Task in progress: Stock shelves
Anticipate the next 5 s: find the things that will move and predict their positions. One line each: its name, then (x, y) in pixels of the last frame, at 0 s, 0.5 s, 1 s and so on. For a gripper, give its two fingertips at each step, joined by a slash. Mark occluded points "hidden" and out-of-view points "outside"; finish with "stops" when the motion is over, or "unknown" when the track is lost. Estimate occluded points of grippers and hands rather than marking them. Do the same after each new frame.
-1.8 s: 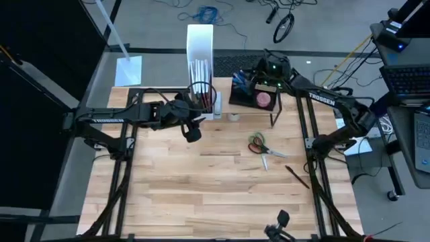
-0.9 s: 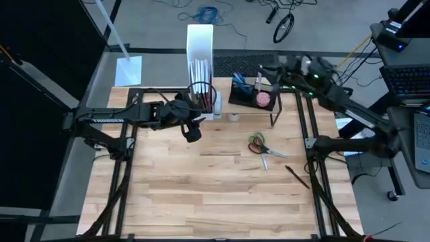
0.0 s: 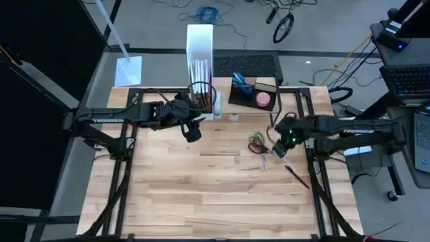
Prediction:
lilac pen: (282, 158) (286, 167) (290, 175) stops
right gripper: (273, 154)/(275, 152) (279, 163)/(281, 161) (284, 171)/(286, 168) (279, 168)/(284, 164) (260, 148)/(265, 140) (241, 120)/(246, 111) (237, 105)/(242, 97) (234, 90)/(238, 82) (233, 80)/(236, 73) stops

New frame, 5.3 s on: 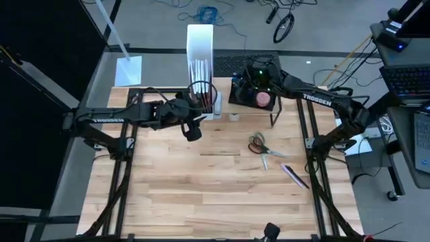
blue pen: (243, 83) (243, 82) (248, 79) (257, 89) (271, 137) (278, 171) (286, 175) (293, 175) (295, 178) stops
right gripper: (233, 78)/(236, 74) (234, 76)/(236, 73) (243, 70)/(244, 67) (252, 81)/(254, 78) (263, 130)/(265, 127) (272, 164)/(275, 162) (281, 169)/(283, 167) (287, 168)/(291, 166) (284, 168)/(290, 164) (268, 152)/(275, 146) (245, 113)/(251, 105)

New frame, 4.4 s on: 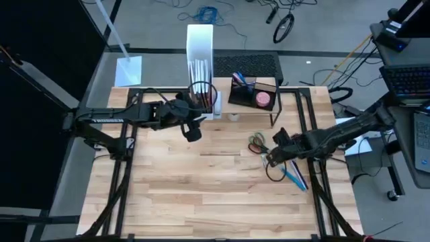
right gripper: (274, 161)/(281, 155) (246, 119)/(252, 111) (241, 90)/(245, 82) (237, 79)/(241, 71) (235, 79)/(240, 72) (236, 75)/(239, 72) (253, 62)/(255, 59) (243, 73)/(247, 66) (236, 77)/(240, 71) (239, 74)/(243, 69) (245, 70)/(248, 66)

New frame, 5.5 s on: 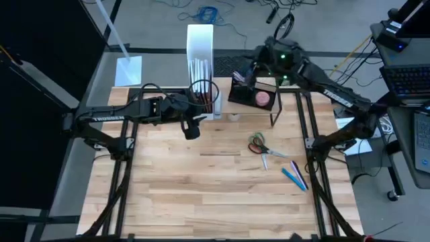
blue pen: (252, 76) (260, 103) (268, 130) (277, 160) (285, 172) (290, 177) stops
right gripper: (251, 66)/(253, 63) (257, 95)/(259, 93) (264, 124)/(266, 122) (272, 154)/(274, 152) (279, 166)/(282, 164) (284, 171)/(287, 169) (284, 172)/(287, 170) (284, 172)/(287, 171) (285, 173)/(290, 170) (286, 173)/(292, 170) (267, 137)/(272, 133)

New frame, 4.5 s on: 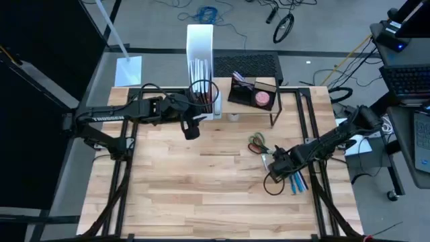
left gripper: (206, 117)/(205, 108) (205, 116)/(203, 107) (203, 116)/(202, 106) (199, 113)/(197, 104) (194, 110)/(191, 99) stops
right gripper: (286, 173)/(292, 170) (267, 137)/(272, 133) (249, 102)/(253, 96) (239, 85)/(243, 78) (234, 79)/(239, 72) stops

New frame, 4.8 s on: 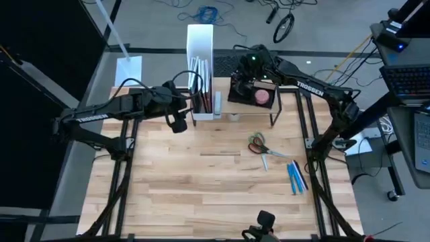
right gripper: (232, 79)/(236, 73) (232, 78)/(236, 73) (232, 77)/(235, 73) (234, 75)/(237, 72) (237, 74)/(241, 68) (234, 76)/(238, 70) (233, 77)/(236, 72) (238, 76)/(241, 72) (246, 75)/(249, 69) (237, 78)/(242, 72) (233, 79)/(238, 72)

